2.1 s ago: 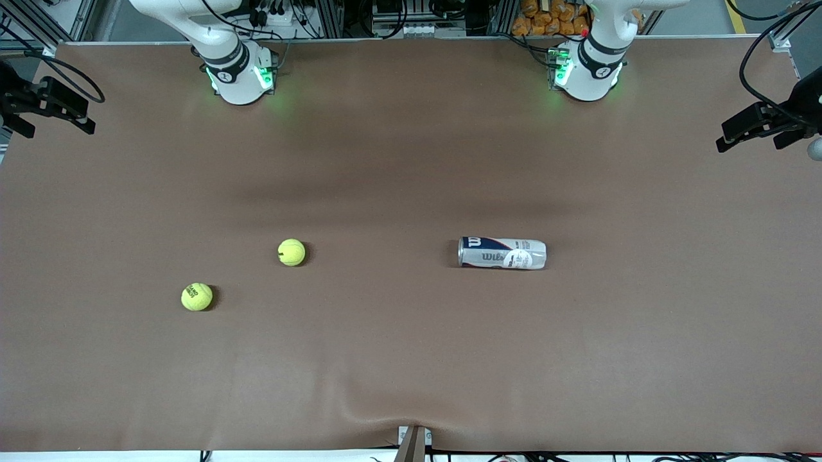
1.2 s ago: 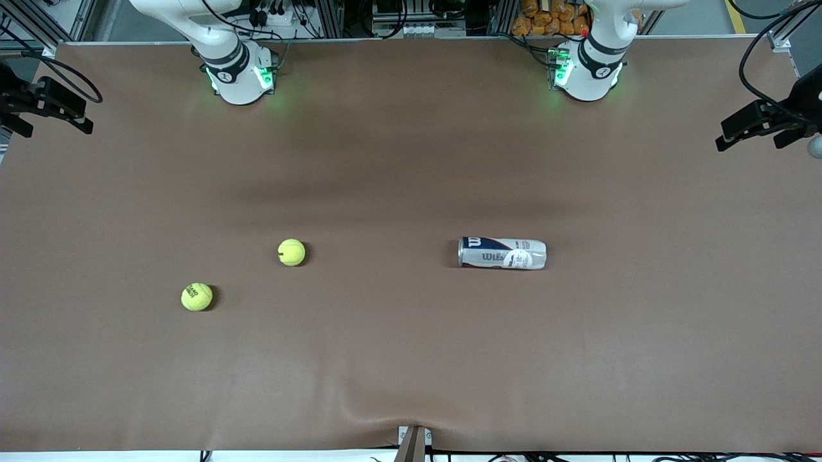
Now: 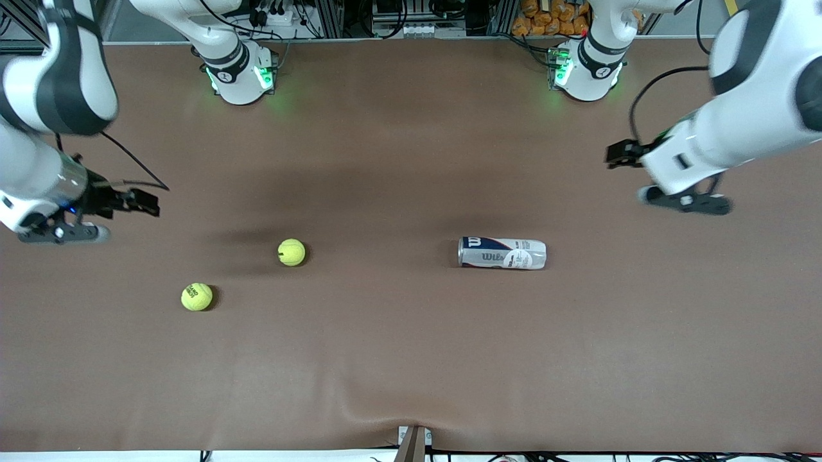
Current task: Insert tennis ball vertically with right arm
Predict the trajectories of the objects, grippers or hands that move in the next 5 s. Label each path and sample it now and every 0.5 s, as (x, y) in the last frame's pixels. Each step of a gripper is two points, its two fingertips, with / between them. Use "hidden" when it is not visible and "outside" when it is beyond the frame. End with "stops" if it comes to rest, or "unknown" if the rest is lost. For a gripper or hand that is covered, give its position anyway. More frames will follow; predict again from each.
robot's left gripper: (613, 164)/(660, 172) (552, 186)/(587, 213) (530, 213)/(546, 249) (494, 225)/(503, 260) (496, 229)/(500, 262) (500, 227)/(499, 260) (515, 233)/(514, 265) (512, 238)/(510, 270) (509, 240)/(507, 271) (505, 249)/(504, 269) (495, 247)/(498, 270)
robot's right gripper: (112, 214)/(155, 211) (134, 250)/(173, 249) (151, 270)/(187, 269) (156, 282)/(193, 281) (166, 287)/(201, 287) (175, 289)/(210, 289) (176, 296)/(210, 296) (182, 299)/(206, 299) (184, 304)/(208, 305) (179, 297)/(204, 300) (176, 293)/(204, 299)

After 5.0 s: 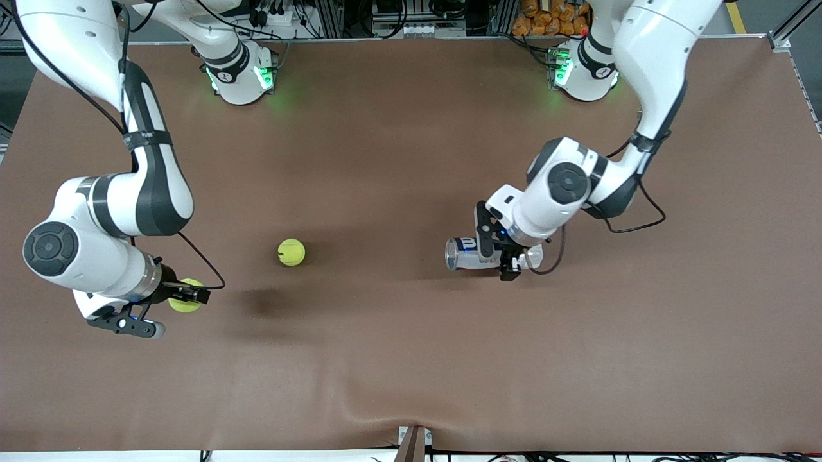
yellow tennis ball: (185, 295) (207, 293) (238, 288) (274, 278) (306, 266) (336, 241) (356, 215) (359, 207) (367, 207) stops
white and blue tennis ball can: (495, 255) (492, 267) (486, 273) (463, 264) (432, 251) (396, 234) (379, 224) stops
robot's left gripper: (495, 247)/(498, 270) (488, 257)/(493, 282) (489, 270)/(494, 296) (456, 260)/(459, 288) (422, 247)/(423, 273) (367, 220)/(370, 245) (362, 218)/(366, 240) stops
robot's right gripper: (176, 293)/(203, 299) (194, 292)/(222, 298) (223, 291)/(252, 297) (274, 276)/(300, 287) (292, 263)/(318, 277) (344, 232)/(370, 247) (348, 204)/(373, 220) (349, 200)/(372, 217) (358, 198)/(382, 214) (358, 197)/(381, 212) (356, 190)/(379, 206)

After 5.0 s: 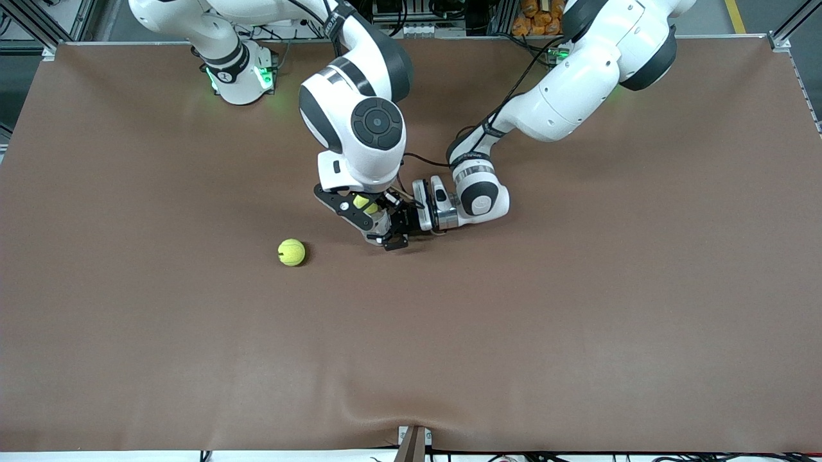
yellow tennis ball: (292, 252) (292, 252) (292, 252) (292, 252) (292, 252) (292, 252) hidden hidden hidden (350, 205) (356, 204)
robot's right gripper: (356, 190)/(379, 206) (350, 190)/(379, 211) (341, 191)/(373, 216) (255, 220)/(291, 242) (259, 244)/(292, 262) (271, 245)/(302, 262) (277, 242)/(304, 256) (279, 244)/(301, 255) (287, 224)/(312, 237) (341, 192)/(365, 207) (350, 178)/(375, 194)

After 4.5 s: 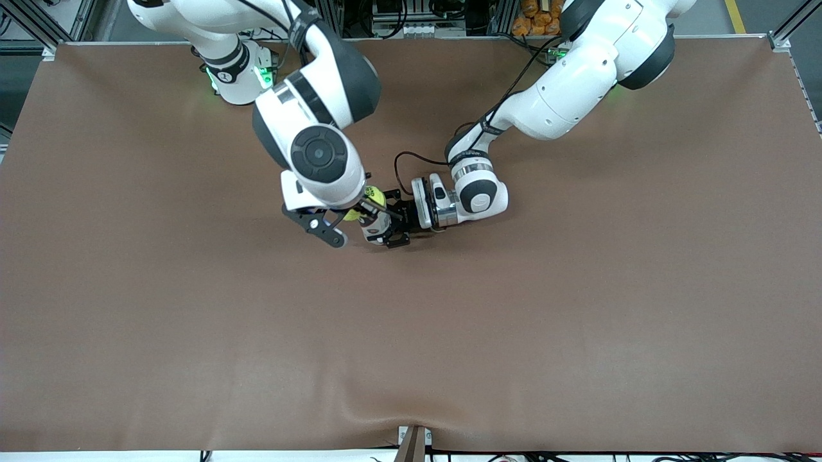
yellow tennis ball: (349, 205) (356, 204) (362, 202) (366, 203) (368, 206) (370, 209) stops
robot's left gripper: (362, 212)/(366, 239) (363, 212)/(367, 239) (362, 212)/(367, 239) (362, 212)/(367, 239) (363, 212)/(367, 239) (363, 212)/(367, 239) (365, 210)/(371, 239) (369, 209)/(375, 240) (379, 208)/(385, 240) (395, 193)/(402, 225) (441, 197)/(444, 229)
robot's right gripper: (340, 192)/(364, 208) (350, 179)/(374, 194) (355, 180)/(378, 195) (355, 187)/(378, 202) (355, 186)/(380, 203) (351, 182)/(384, 205) (321, 184)/(355, 209) (188, 170)/(233, 188) (57, 151)/(112, 158) (39, 143)/(90, 145) (38, 137)/(91, 136)

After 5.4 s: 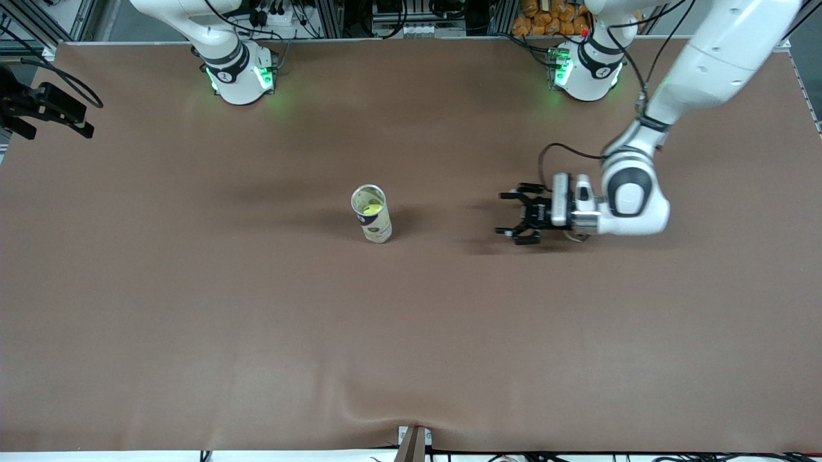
robot's left gripper: (499, 198)/(496, 230) (558, 201)/(550, 234) (604, 204)/(594, 241) (622, 205)/(615, 244) (634, 205)/(632, 245) (655, 198)/(667, 236) (673, 154)/(711, 180) (720, 141)/(769, 154) (762, 150)/(815, 146) (757, 123)/(809, 116) (730, 131)/(784, 126)

